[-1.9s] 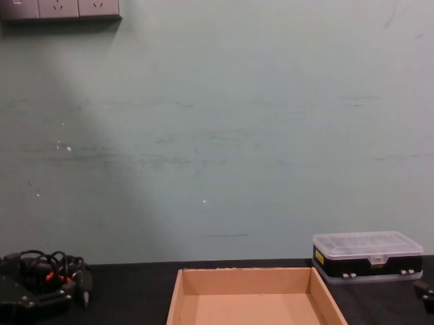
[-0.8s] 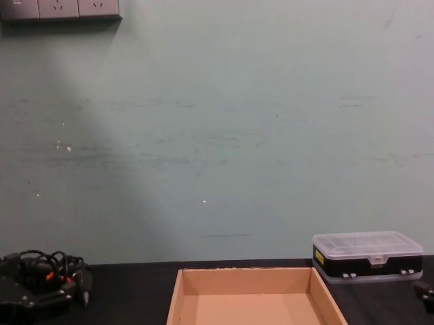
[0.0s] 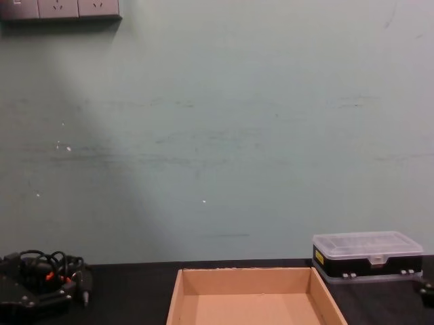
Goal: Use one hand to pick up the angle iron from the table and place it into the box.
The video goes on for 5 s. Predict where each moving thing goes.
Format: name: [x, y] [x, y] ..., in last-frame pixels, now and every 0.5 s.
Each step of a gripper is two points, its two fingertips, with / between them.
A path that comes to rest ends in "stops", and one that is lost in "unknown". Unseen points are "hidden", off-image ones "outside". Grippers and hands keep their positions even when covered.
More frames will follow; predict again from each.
silver angle bracket: hidden hidden hidden hidden hidden hidden hidden hidden [403, 316] [348, 219] [291, 220]
robot's right gripper: [417, 284]/outside [424, 304]/outside outside outside outside outside outside outside outside [330, 206]/[351, 193] [276, 226]/[295, 210]

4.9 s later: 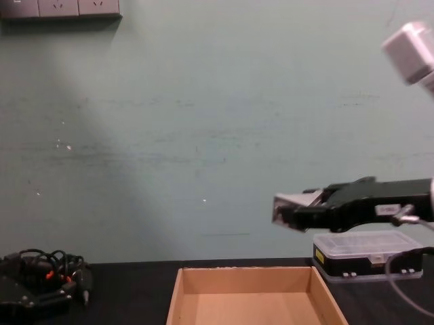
silver angle bracket: [296, 211] [269, 253] [270, 276] [270, 298] [270, 307] stops
robot's right gripper: [283, 218]/[302, 203] [260, 261]/[277, 244] [253, 293]/[268, 274] [250, 297]/[269, 273] [247, 301]/[274, 268] [258, 267]/[287, 237] outside/[334, 301] outside outside outside outside

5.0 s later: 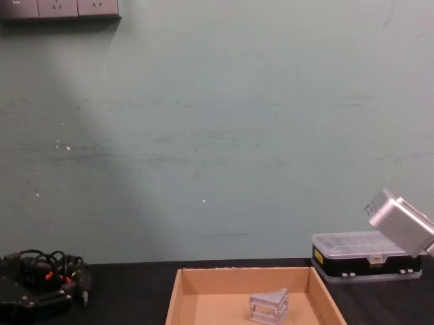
silver angle bracket: hidden hidden hidden [251, 295] [225, 294] [227, 308] [233, 318] [236, 322] stops
robot's right gripper: outside outside outside [231, 292]/[241, 274] [206, 298]/[218, 283] [209, 313]/[222, 298] [207, 315]/[224, 295] [201, 322]/[230, 288] [192, 283]/[224, 252] [228, 310]/[249, 269] outside/[264, 324]

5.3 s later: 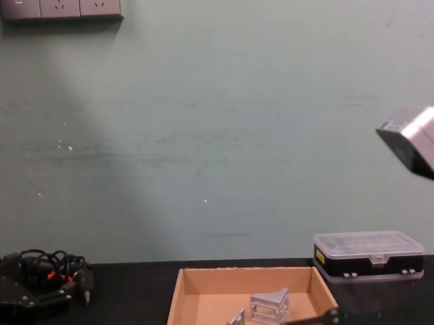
silver angle bracket: hidden hidden hidden hidden hidden hidden hidden hidden hidden [252, 304] [262, 304]
robot's right gripper: outside outside outside outside outside outside outside outside outside outside [267, 289]/[270, 283]

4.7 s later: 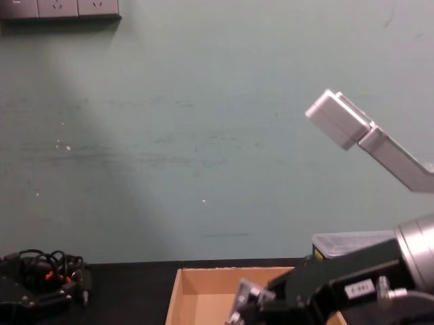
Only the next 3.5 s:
silver angle bracket: [252, 304] [269, 304] [287, 304] [290, 319] [290, 322] stops
robot's right gripper: [244, 316]/[247, 308] [276, 293]/[279, 288] [284, 313]/[287, 308] [280, 318]/[287, 304] outside/[292, 296] [264, 302]/[288, 265] [305, 258]/[339, 224] [329, 281]/[366, 244]

